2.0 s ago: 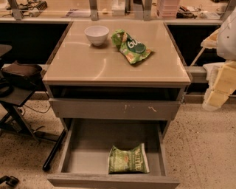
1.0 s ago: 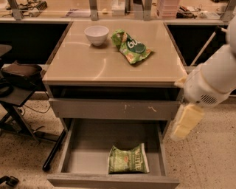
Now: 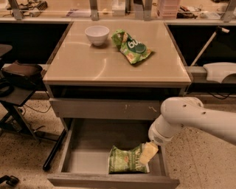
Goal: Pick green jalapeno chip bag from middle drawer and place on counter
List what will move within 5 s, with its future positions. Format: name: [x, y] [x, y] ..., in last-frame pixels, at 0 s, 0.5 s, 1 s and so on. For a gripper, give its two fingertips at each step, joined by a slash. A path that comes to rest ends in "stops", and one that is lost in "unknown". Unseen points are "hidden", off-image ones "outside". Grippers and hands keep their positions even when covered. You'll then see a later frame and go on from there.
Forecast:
robot gripper with yellow fingers: [142, 164]/[151, 126] [142, 162]/[152, 125] [148, 157]/[163, 128] [155, 156]/[174, 134] [153, 163]/[172, 142] [141, 173]/[160, 147] [133, 172]/[152, 144] [132, 161]/[153, 138] [127, 142]/[153, 132] [124, 149]/[151, 136] [121, 156]/[148, 141]

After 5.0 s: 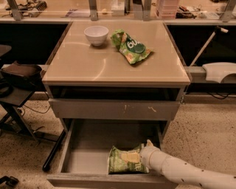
green Kettle jalapeno chip bag: [128, 160] [128, 160] [128, 160] [128, 161] [128, 161] [127, 161] [127, 161] [126, 159] [125, 155] [122, 149] [126, 145]
robot gripper with yellow fingers: [121, 156]/[148, 141] [119, 160]/[145, 143] [117, 162]/[142, 144] [115, 162]/[140, 143] [113, 163]/[138, 143] [117, 159]/[132, 146] [121, 154]/[125, 149] [122, 152]/[123, 149] [120, 148]/[122, 146] [120, 142]/[121, 139] [124, 138]/[126, 135]

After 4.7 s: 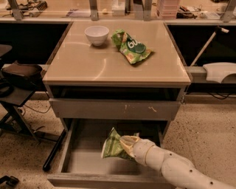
green Kettle jalapeno chip bag: [122, 147] [128, 144] [139, 130] [162, 107] [201, 75] [198, 45] [190, 36] [179, 39] [167, 45] [182, 30] [188, 25]
robot gripper with yellow fingers: [120, 140]/[121, 137] [126, 137]/[128, 133] [139, 122]/[141, 119] [165, 97]/[167, 93] [208, 63]/[211, 58] [206, 23]/[210, 18] [196, 12]/[201, 7] [183, 17]/[188, 13] [171, 27]/[176, 23] [188, 8]/[192, 5] [192, 3]/[197, 0]

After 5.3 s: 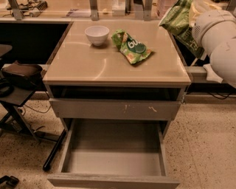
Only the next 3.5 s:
green Kettle jalapeno chip bag: [187, 26] [175, 25] [166, 26] [162, 27] [161, 40] [160, 52] [163, 51] [163, 51]
robot gripper with yellow fingers: [191, 4]/[196, 1] [178, 8]/[182, 5] [168, 9]/[172, 6] [163, 11]/[167, 8] [161, 25]/[165, 22] [159, 38]/[164, 34] stops

